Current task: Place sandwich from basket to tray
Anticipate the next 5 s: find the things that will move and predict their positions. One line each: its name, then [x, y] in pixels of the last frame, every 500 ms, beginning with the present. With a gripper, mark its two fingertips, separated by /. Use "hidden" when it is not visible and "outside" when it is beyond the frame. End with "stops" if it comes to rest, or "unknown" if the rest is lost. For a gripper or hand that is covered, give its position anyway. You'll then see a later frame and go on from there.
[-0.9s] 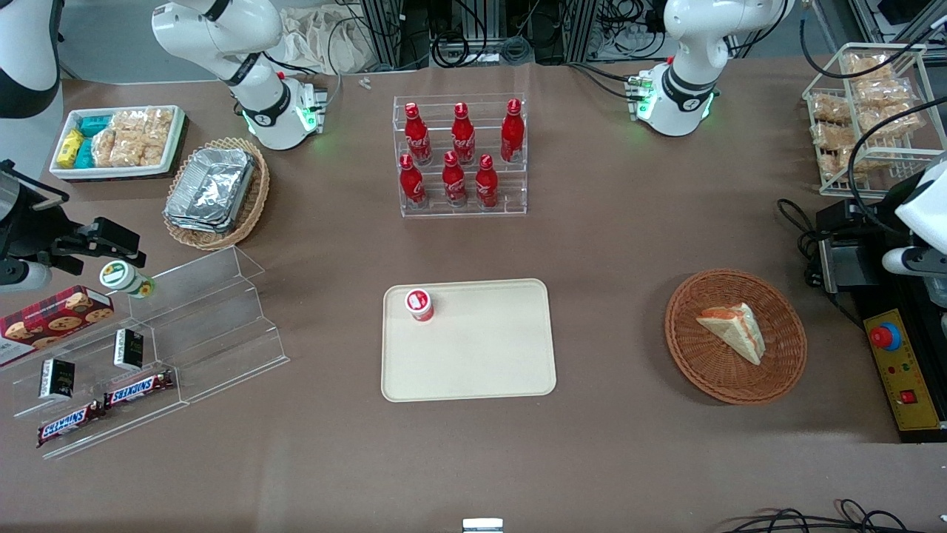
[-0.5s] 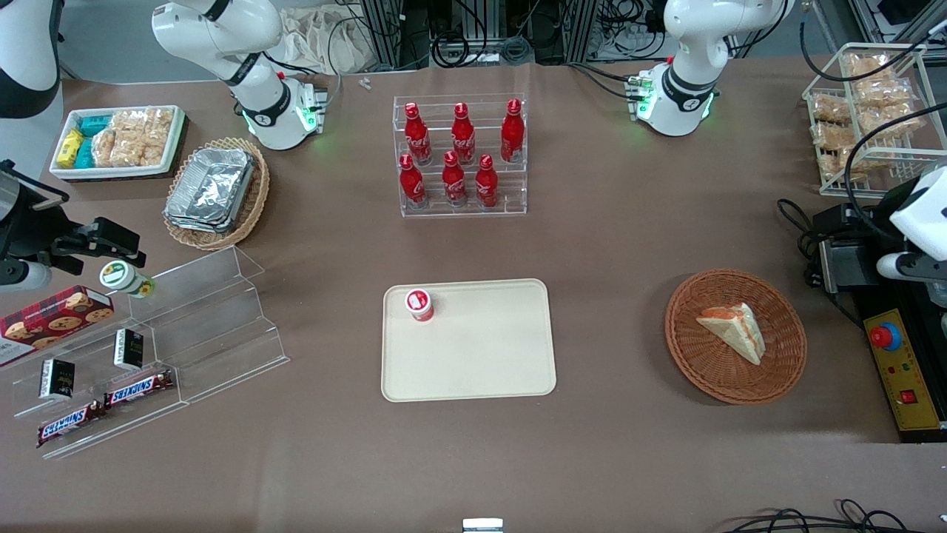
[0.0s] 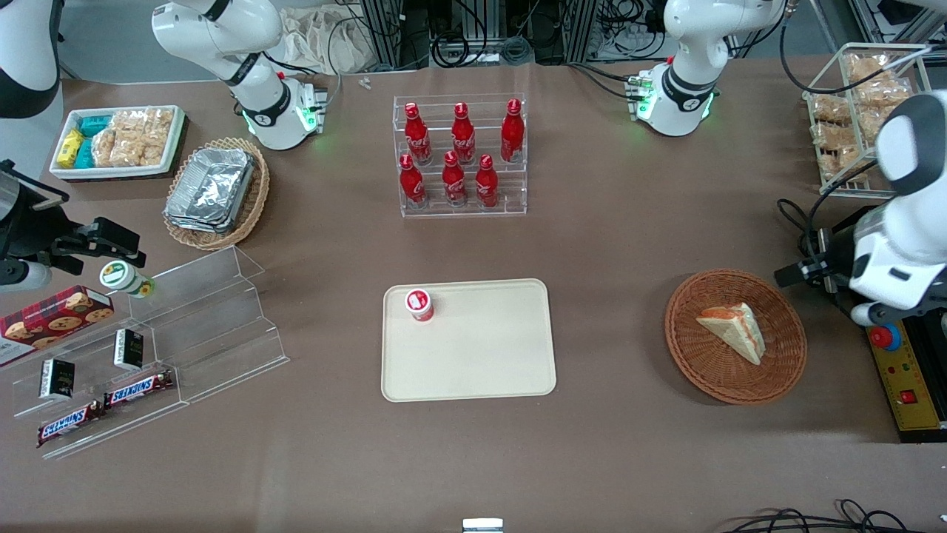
triangular sandwich: [735, 330] [735, 330] [735, 330] [735, 330] [735, 330] [739, 328] [761, 318] [724, 304] [615, 307] hidden [522, 342]
gripper: [779, 284]/[826, 268] [744, 311]/[776, 285] [734, 327]/[762, 301] [737, 334]/[762, 306] [731, 339]/[751, 309] [731, 335]/[739, 323] [756, 321]/[762, 313] [728, 297]/[738, 292] [611, 290]/[622, 289] [536, 310]/[545, 310] [521, 326]/[529, 326]

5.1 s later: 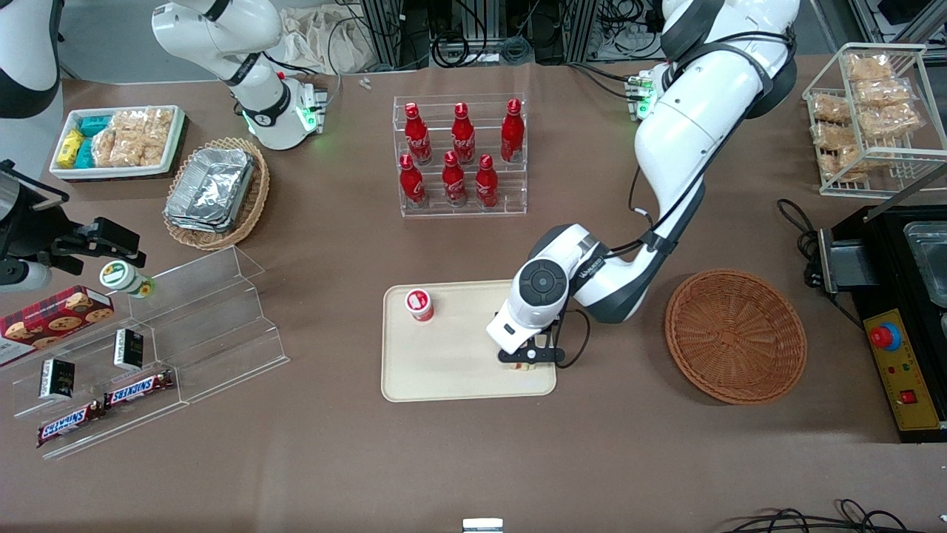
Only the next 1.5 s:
gripper: [520, 329]/[528, 329] [512, 339]/[545, 336] [570, 343]/[615, 332] [672, 320]/[725, 312]

